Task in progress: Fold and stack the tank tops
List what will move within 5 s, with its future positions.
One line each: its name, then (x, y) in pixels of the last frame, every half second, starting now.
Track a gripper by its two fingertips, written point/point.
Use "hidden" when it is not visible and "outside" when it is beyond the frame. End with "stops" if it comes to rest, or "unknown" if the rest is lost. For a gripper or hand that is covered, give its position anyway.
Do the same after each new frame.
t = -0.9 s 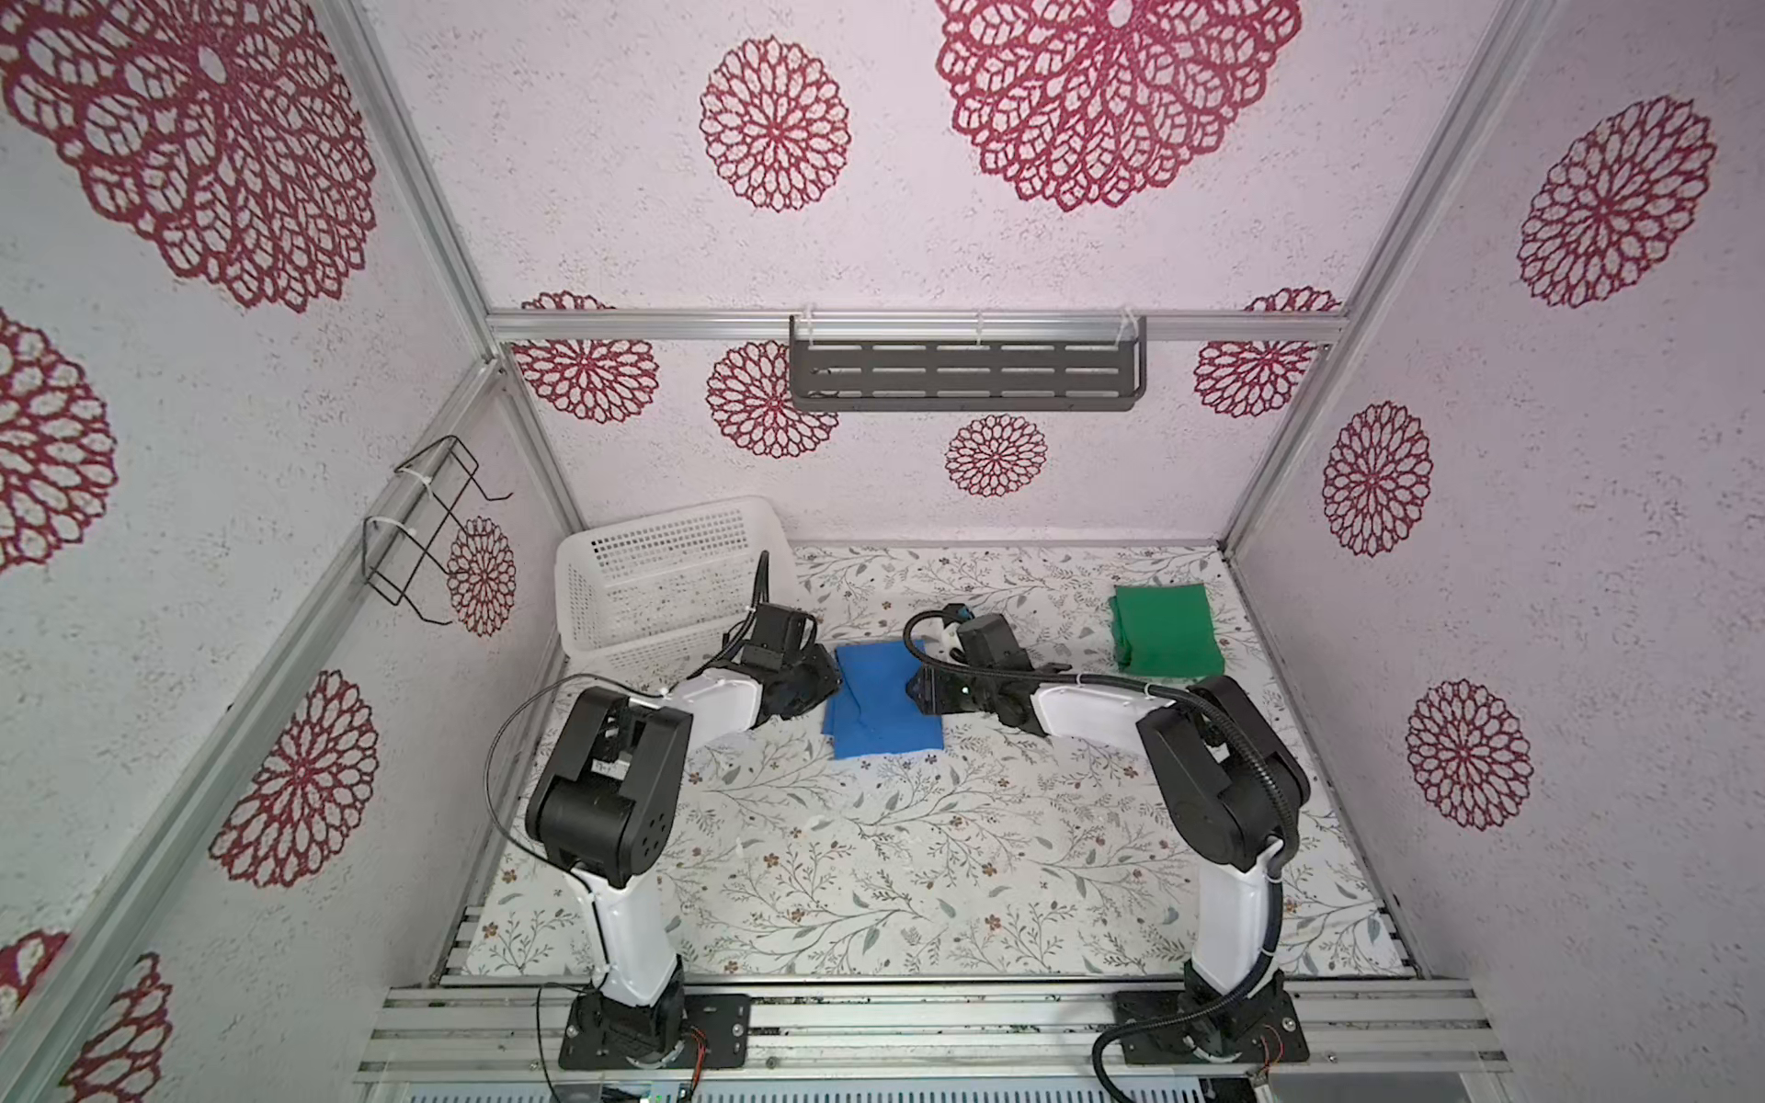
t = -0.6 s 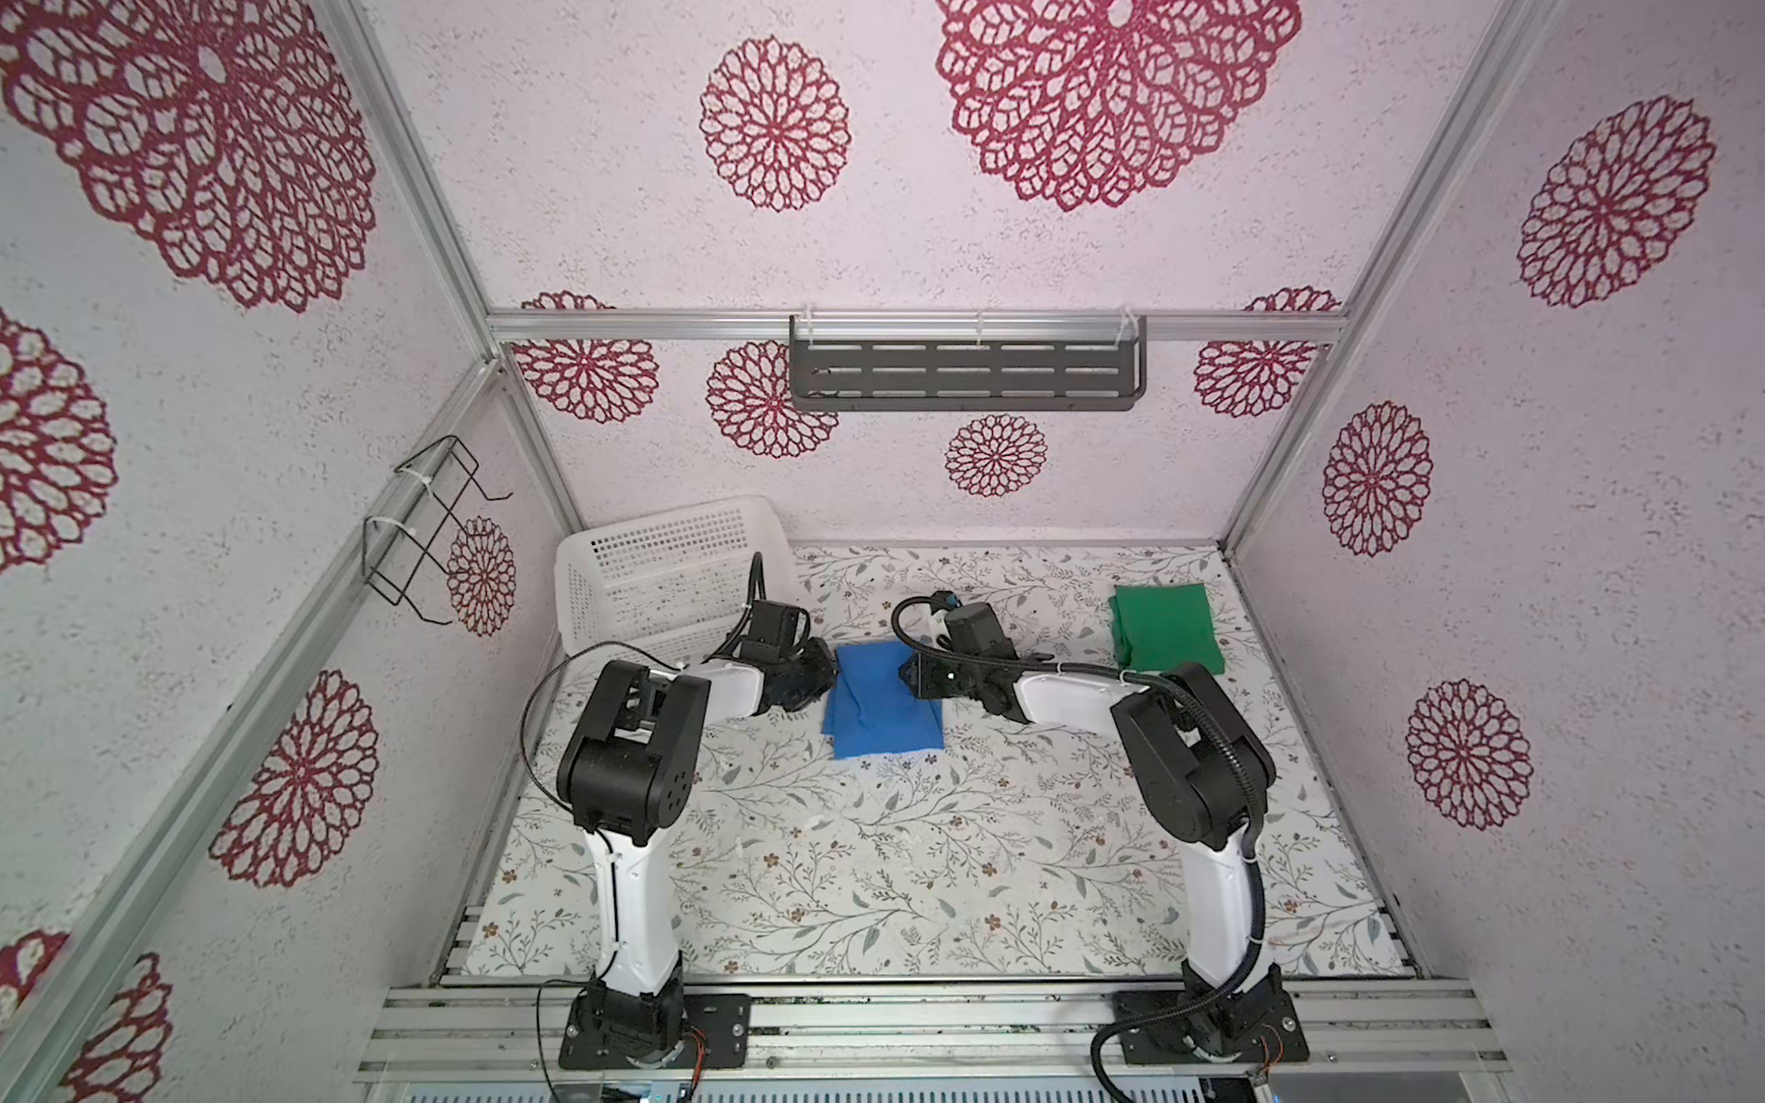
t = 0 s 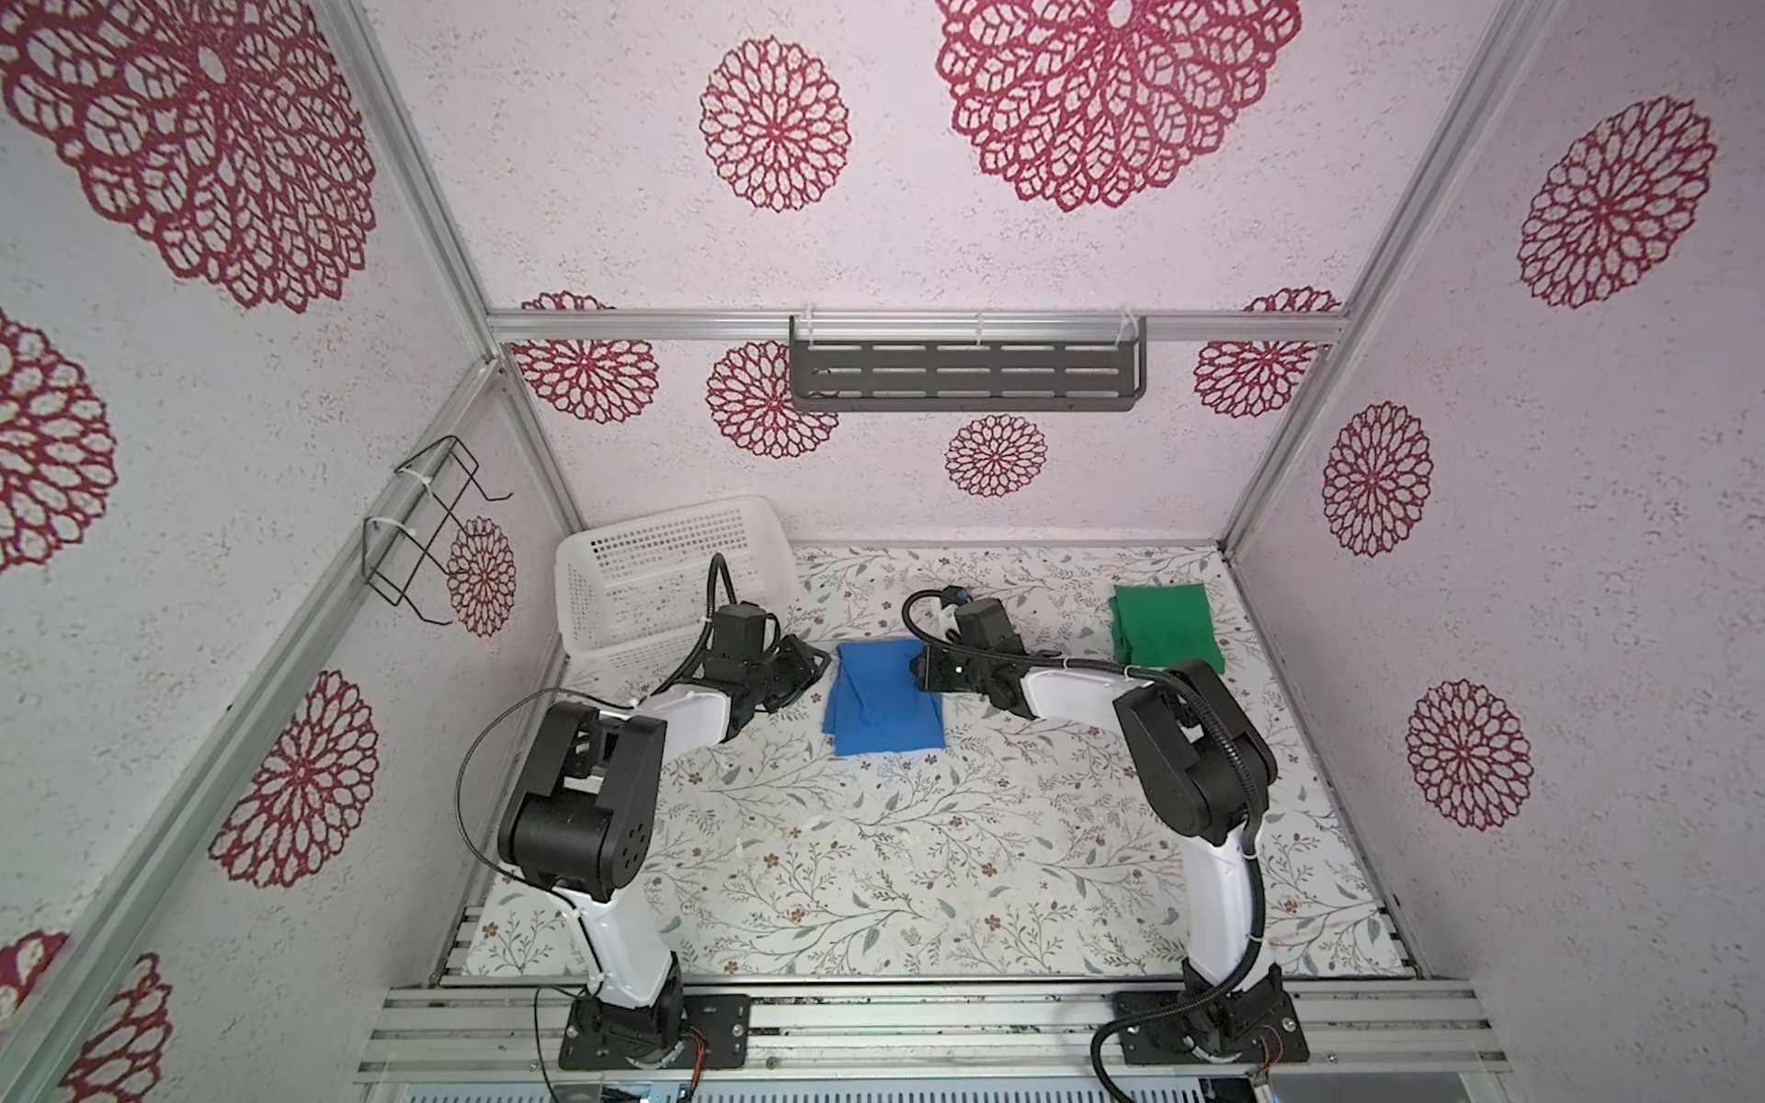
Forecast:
blue folded tank top: (882, 698) (885, 698) (885, 698) (885, 700) (888, 699) (892, 698) (897, 702) (903, 706) (910, 709) (934, 703) (1014, 672)
robot's left gripper: (820, 668)/(830, 658) (838, 679)/(846, 672) (852, 675)/(853, 674) (831, 683)/(832, 682) (821, 684)/(838, 668) (844, 720)/(858, 706) (831, 732)/(853, 711) (842, 724)/(879, 688) (874, 714)/(884, 704) (885, 714)/(889, 710) (991, 660)/(995, 657)
robot's right gripper: (913, 663)/(917, 663) (913, 662)/(916, 663) (914, 662)/(916, 662) (937, 672)/(939, 672) (932, 657)/(958, 660) (930, 699)/(959, 703) (935, 722)/(964, 726) (927, 702)/(972, 706) (914, 703)/(943, 710) (945, 708)/(947, 709) (1027, 667)/(1030, 668)

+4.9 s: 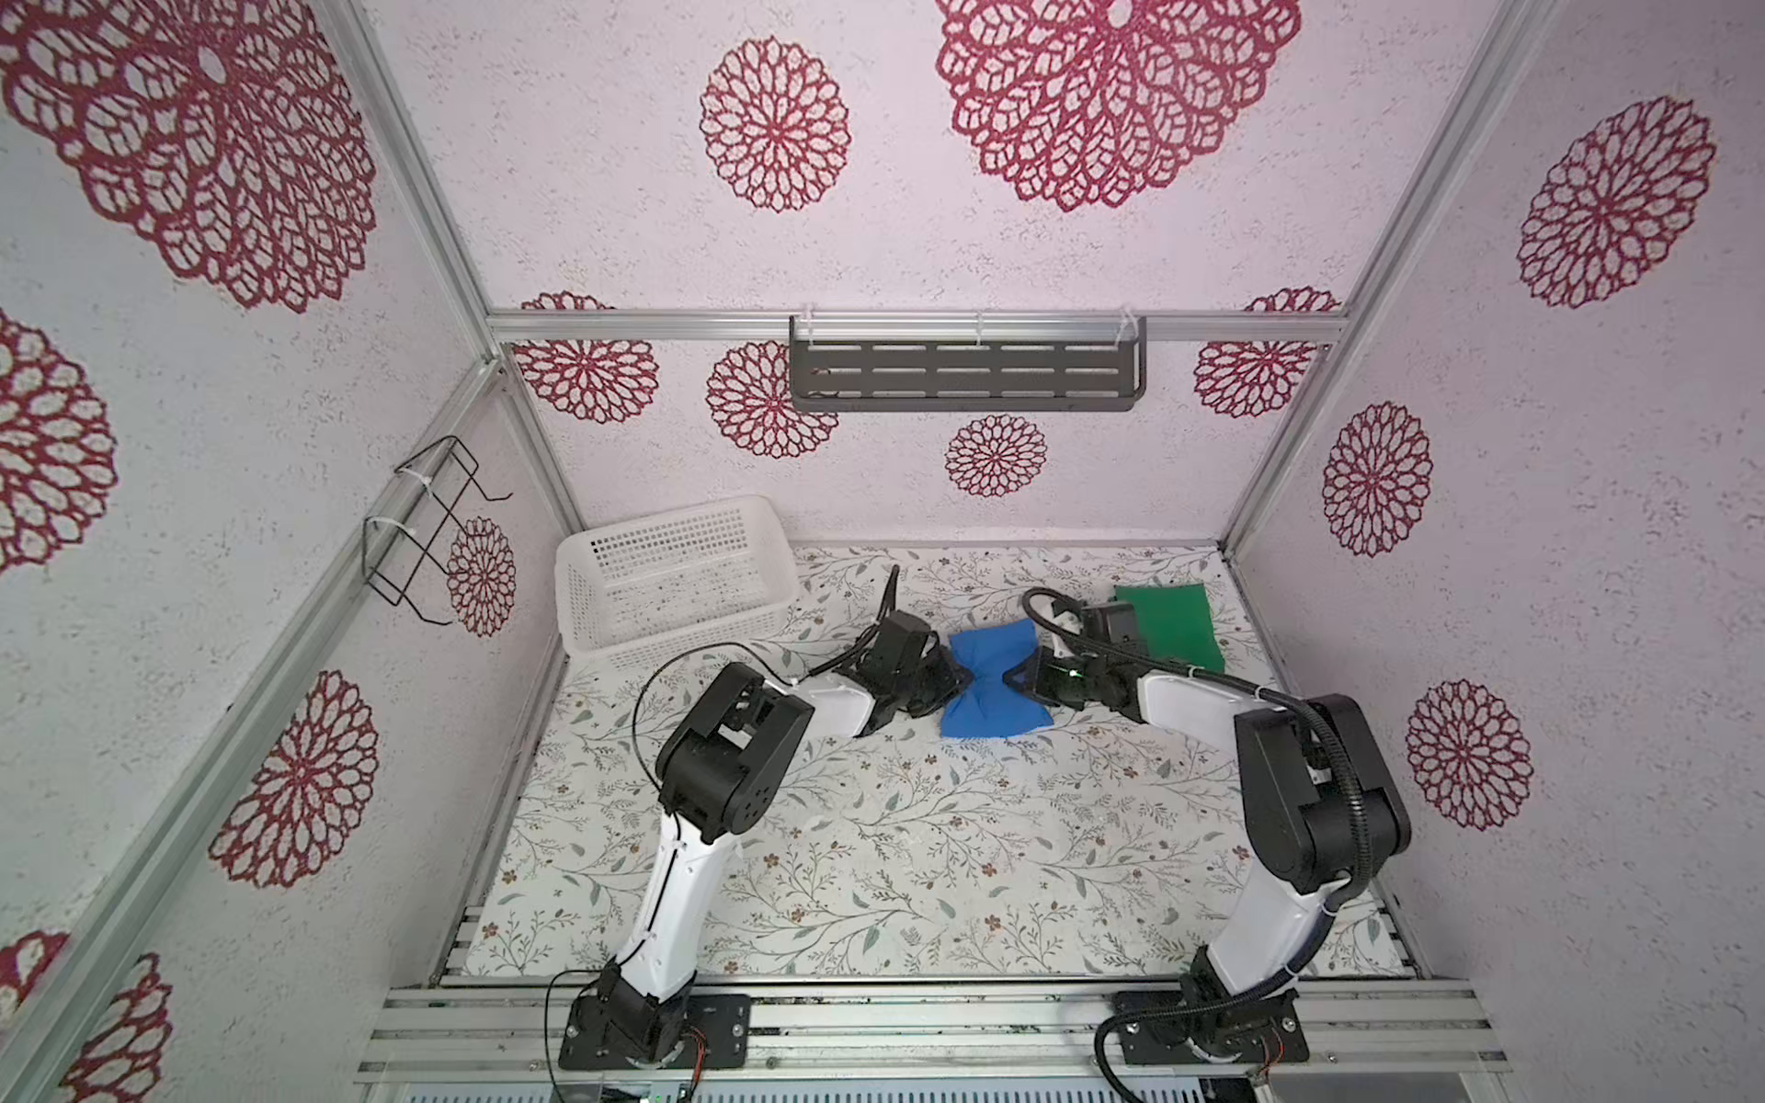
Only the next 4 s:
blue folded tank top: (996, 681) (1087, 634) (1120, 615) (1131, 604) (1141, 605) stops
robot's left gripper: (967, 677)/(971, 674) (1068, 631)/(1072, 628) (1094, 614)/(1097, 612) (1100, 603)/(1104, 601) (1064, 616)/(1096, 605) (858, 543)/(914, 523) (610, 669)/(692, 648) (555, 760)/(627, 728) (567, 708)/(635, 679)
robot's right gripper: (1007, 677)/(1010, 678) (1092, 628)/(1096, 629) (1126, 605)/(1130, 605) (1153, 597)/(1156, 597) (1167, 603)/(1170, 603) (1176, 608)/(1207, 617) (1132, 603)/(1199, 607) (1088, 724)/(1157, 716) (1141, 703)/(1215, 710)

